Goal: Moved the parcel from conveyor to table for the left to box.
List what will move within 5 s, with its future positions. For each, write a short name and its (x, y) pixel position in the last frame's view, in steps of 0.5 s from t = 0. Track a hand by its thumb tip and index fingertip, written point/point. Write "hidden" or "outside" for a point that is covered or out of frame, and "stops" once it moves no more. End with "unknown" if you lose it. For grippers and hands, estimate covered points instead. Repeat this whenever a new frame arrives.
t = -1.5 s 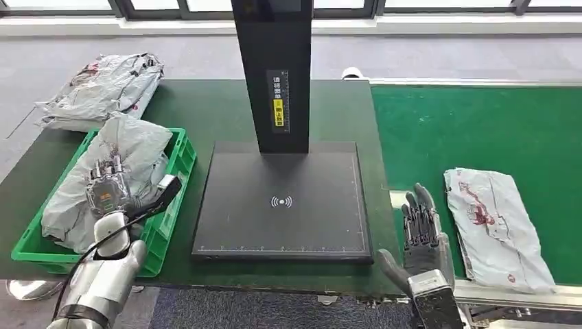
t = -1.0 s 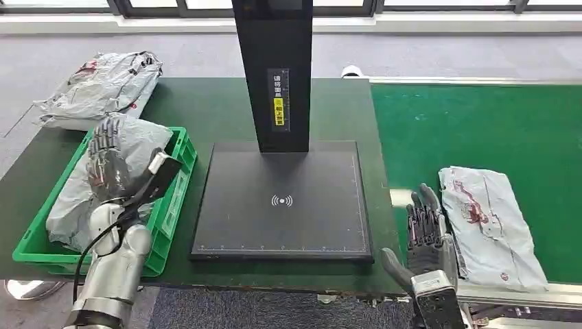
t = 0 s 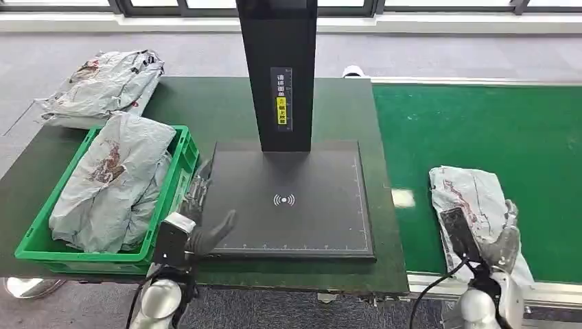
white plastic parcel with red print: (478, 226) (463, 223) (448, 220) (435, 217) (430, 211) (435, 181) (446, 153) (373, 166) (334, 185) (294, 187) (288, 176)
left robot hand: (234, 212)/(208, 161) (242, 222)/(216, 170) (251, 233)/(224, 179) (257, 241)/(230, 187) (253, 240)/(224, 188) (248, 243)/(217, 192) (249, 244)/(216, 194) (256, 236)/(224, 185) (263, 234)/(233, 182) (276, 234)/(249, 179) (279, 239)/(255, 182)
right robot hand: (475, 233)/(509, 202) (462, 231)/(489, 205) (449, 229)/(468, 209) (438, 225)/(451, 210) (436, 217)/(444, 198) (447, 189)/(456, 176) (458, 174)/(472, 162) (389, 181)/(397, 165) (341, 196)/(348, 180) (281, 205)/(288, 188) (280, 197)/(278, 177)

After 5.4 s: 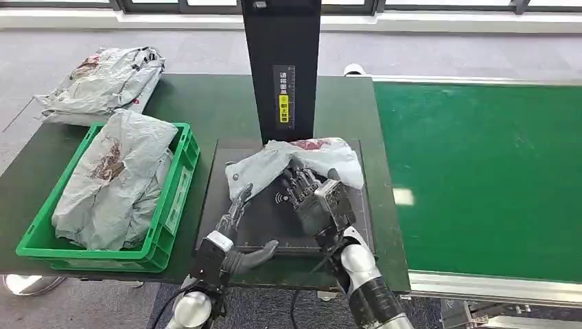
white plastic parcel with red print: (296, 166) (315, 184) stops
left robot hand: (276, 242)/(251, 185) (264, 246)/(234, 190) (265, 245)/(234, 189) (276, 229)/(256, 172) (299, 218)/(301, 165) (305, 206)/(309, 179) (305, 202)/(307, 188) (290, 194)/(298, 175) (279, 191)/(293, 159) (276, 202)/(293, 156) (275, 214)/(287, 184)
right robot hand: (296, 209)/(282, 175) (335, 218)/(318, 175) (356, 227)/(343, 181) (369, 236)/(358, 185) (359, 229)/(357, 187) (355, 228)/(356, 188) (356, 228)/(357, 188) (360, 230)/(361, 190) (361, 233)/(362, 191) (359, 233)/(360, 191) (356, 230)/(357, 188)

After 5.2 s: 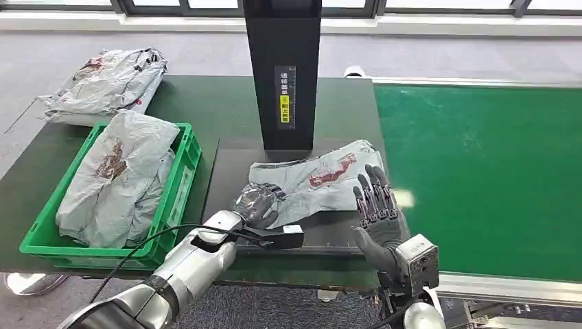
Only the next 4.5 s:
white plastic parcel with red print: (316, 184) (310, 189) (285, 159) (218, 86) (98, 80) (100, 145) (101, 149) (107, 153) (109, 156) (107, 158)
left robot hand: (276, 212)/(284, 194) (270, 212)/(276, 197) (250, 170)/(254, 152) (170, 125)/(164, 109) (65, 127)/(50, 111) (80, 165)/(66, 154) (93, 184)/(78, 172) (103, 190)/(75, 175) (103, 177)/(42, 155) (91, 154)/(5, 125)
right robot hand: (356, 229)/(356, 187) (356, 229)/(356, 188) (362, 236)/(363, 195) (370, 243)/(374, 202) (376, 251)/(379, 211) (380, 256)/(384, 214) (378, 253)/(381, 211) stops

